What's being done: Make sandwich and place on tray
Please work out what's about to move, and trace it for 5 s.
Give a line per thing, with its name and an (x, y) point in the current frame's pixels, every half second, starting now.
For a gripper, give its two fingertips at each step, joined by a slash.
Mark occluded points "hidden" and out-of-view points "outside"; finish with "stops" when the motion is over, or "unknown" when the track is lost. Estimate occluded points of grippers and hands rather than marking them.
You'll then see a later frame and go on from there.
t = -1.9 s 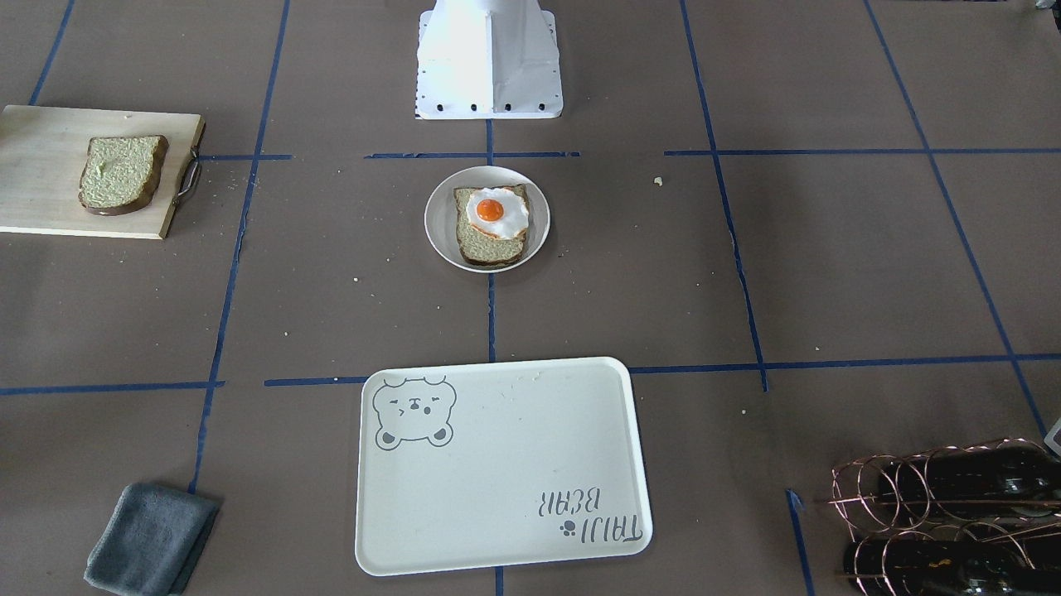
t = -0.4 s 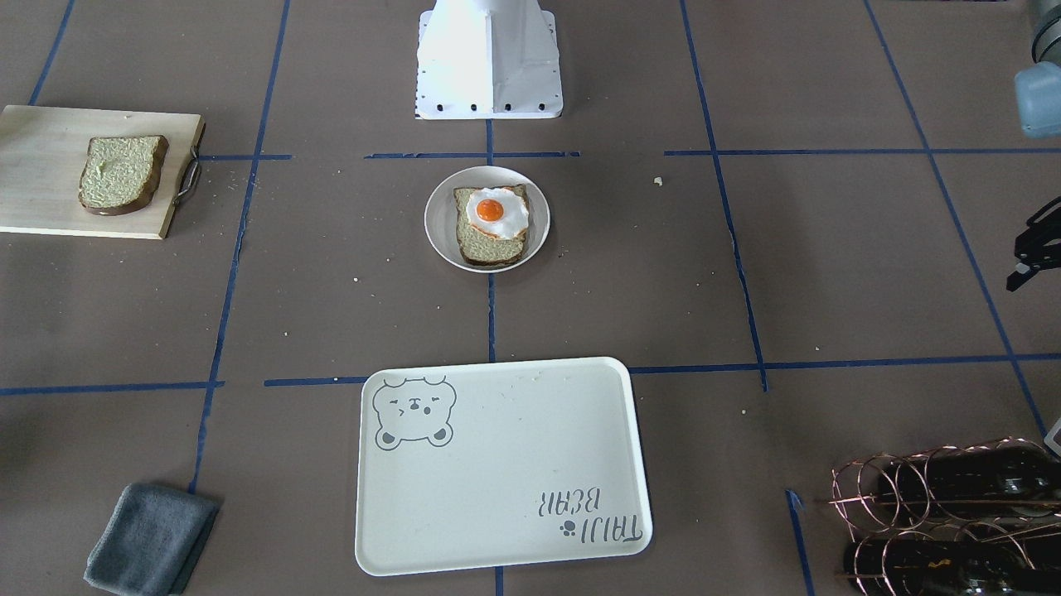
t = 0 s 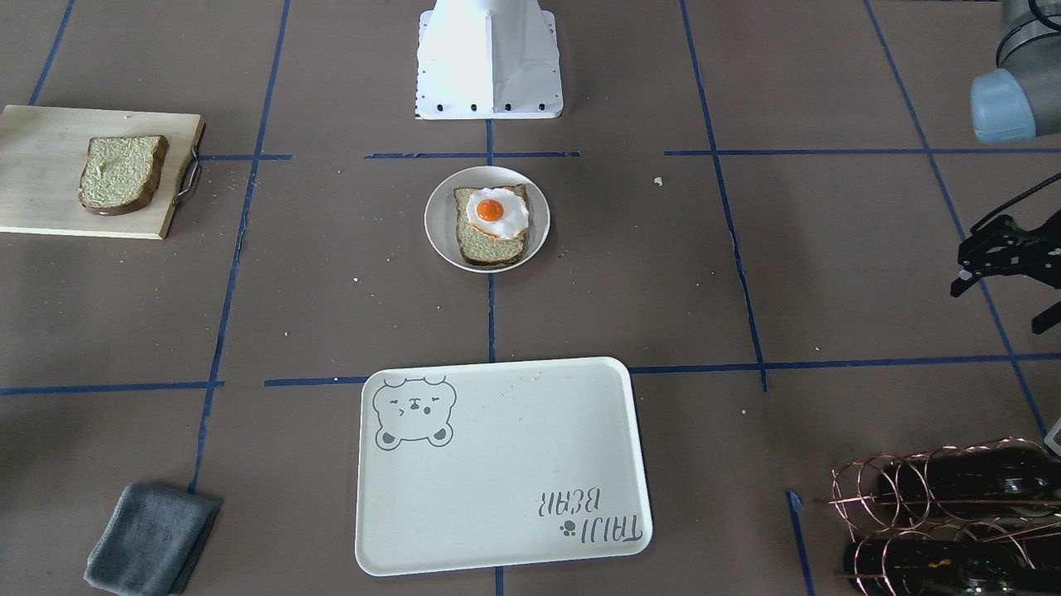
plain bread slice: (123, 174) (123, 174) (123, 174) (123, 174) (123, 174) (123, 174) (123, 174) (123, 174) (124, 173) (126, 172) (150, 175)
robot's left gripper: (998, 322)/(926, 291) (928, 313)/(861, 287) (887, 304)/(824, 280) stops
robot's right gripper: outside (21, 204)/outside (65, 179)/(14, 181) (99, 171)/(50, 173) (102, 171)/(73, 173) (101, 170)/(73, 172) (101, 171)/(74, 172) (102, 171)/(78, 172) (96, 173)/(88, 173) stops

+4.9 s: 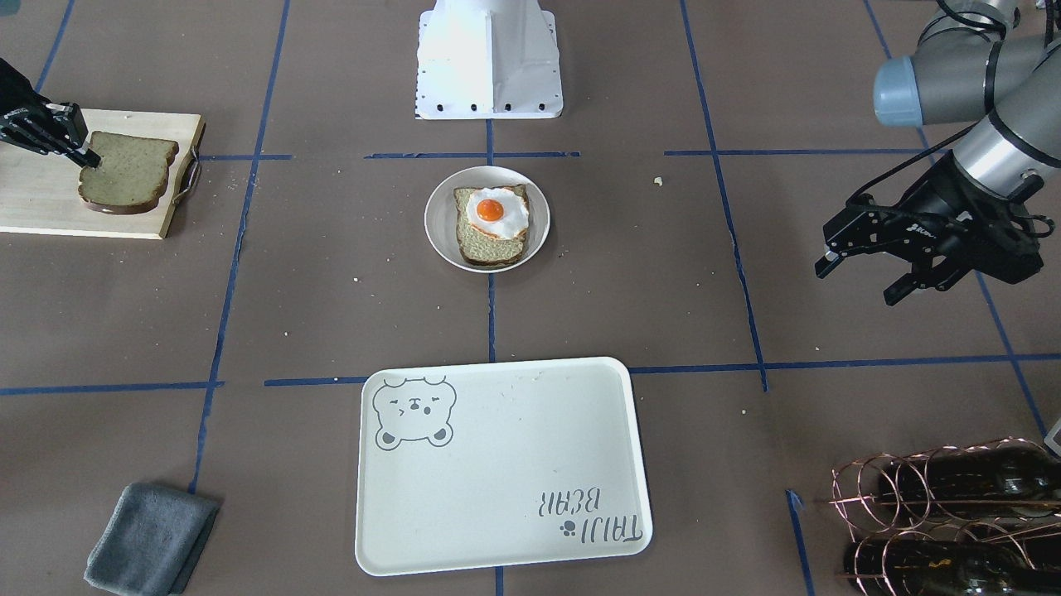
plain bread slice: (128, 171) (229, 191) (331, 211) (422, 228) (447, 224) (472, 220) (491, 217) stops
robot's left gripper: (883, 299)/(820, 274) (878, 299)/(815, 275) (842, 294)/(782, 272) (786, 282)/(732, 263) (780, 282)/(727, 264) (781, 283)/(727, 265) (770, 281)/(716, 263) (676, 261)/(623, 248) (607, 231)/(564, 224) (562, 213)/(533, 209) (554, 213)/(535, 211)
robot's right gripper: (97, 166)/(92, 167) (135, 187)/(133, 188) (257, 230)/(254, 231) (398, 219)/(395, 219) (451, 201)/(448, 202) (461, 201)/(458, 202) (471, 204)/(446, 210) (419, 239)/(364, 243) (315, 270)/(249, 275) (236, 275)/(164, 286) (224, 276)/(151, 286)

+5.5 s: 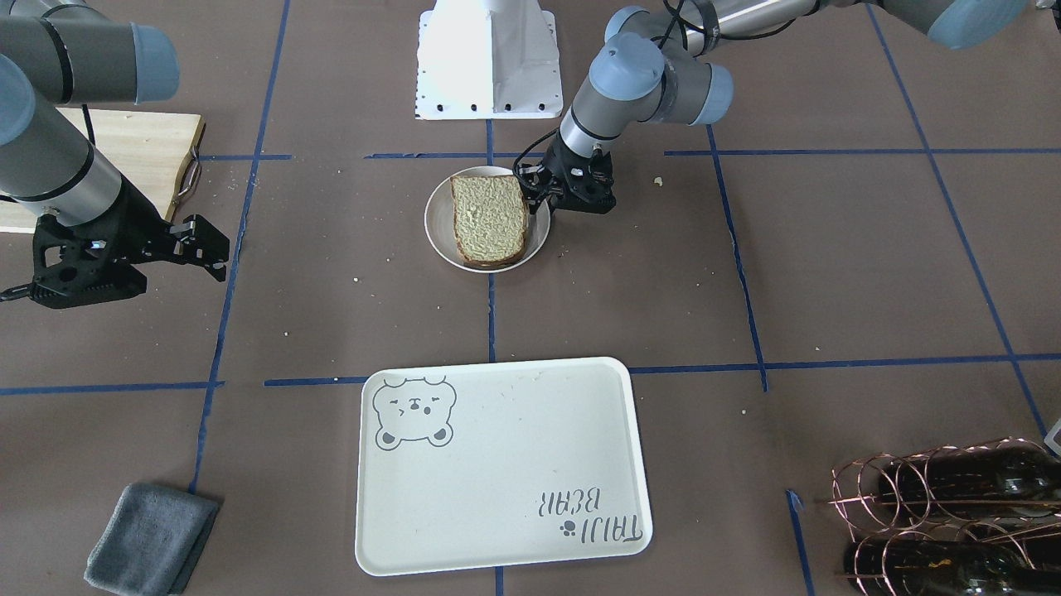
plain bread slice: (489, 217) (477, 208) (466, 205) (466, 252) (474, 353) (502, 442) (501, 453) (500, 465) (499, 473) stops
round white plate: (487, 219) (478, 210) (469, 206) (467, 251) (472, 345) (497, 433) (498, 445) (499, 458) (499, 467) stops
egg-topped bread slice: (491, 225) (480, 217) (470, 212) (469, 256) (477, 350) (502, 437) (501, 448) (500, 460) (499, 469) stops
robot's left gripper: (545, 212)/(530, 210) (536, 209)/(533, 209) (526, 197)/(524, 196) (526, 221)/(523, 221) (527, 303)/(525, 304) (538, 380)/(537, 382) (536, 400)/(534, 402) (541, 395)/(533, 405) (595, 364)/(562, 394) (694, 323)/(643, 335) (860, 310)/(791, 307)
robot's right gripper: (221, 276)/(149, 287) (215, 276)/(142, 286) (179, 279)/(104, 290) (54, 272)/outside outside outside outside outside outside outside outside

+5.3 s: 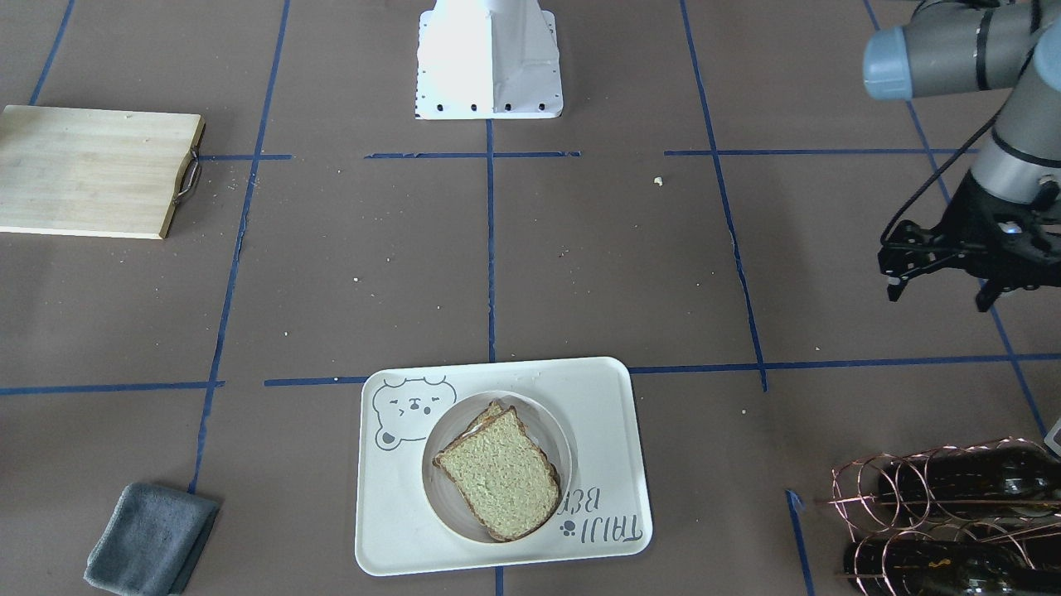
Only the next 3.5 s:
robot's left gripper: (978, 305)/(897, 295) outside/(1058, 234) outside outside outside stops

